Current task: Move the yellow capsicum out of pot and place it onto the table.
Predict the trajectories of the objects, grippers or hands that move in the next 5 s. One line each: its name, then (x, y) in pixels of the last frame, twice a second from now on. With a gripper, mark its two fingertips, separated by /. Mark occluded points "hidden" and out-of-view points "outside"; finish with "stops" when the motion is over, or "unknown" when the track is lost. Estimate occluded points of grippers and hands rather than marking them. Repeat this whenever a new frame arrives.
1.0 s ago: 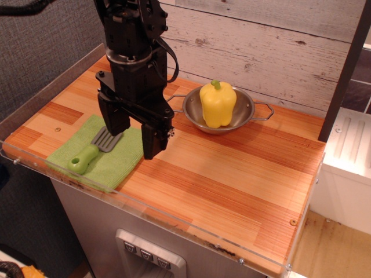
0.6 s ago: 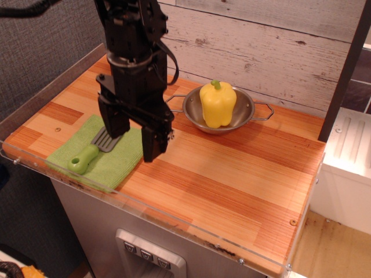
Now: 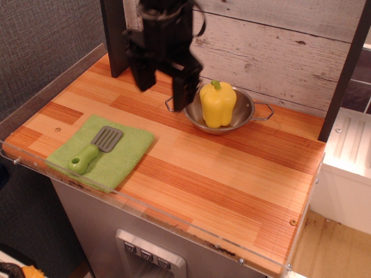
yellow capsicum: (218, 104) (218, 104) (218, 104) (218, 104) (217, 104) (208, 101) (175, 88) (141, 76) (119, 74) (118, 77) (114, 79)
black gripper: (145, 89)/(180, 109) (166, 67)/(202, 86) (177, 76)/(211, 93) (189, 82)/(222, 97) (199, 86)/(220, 95) (201, 86)/(209, 90) (166, 74)/(174, 77) (131, 62)/(140, 64) (110, 60)/(118, 61) (108, 63)/(116, 65) (104, 56)/(120, 60)

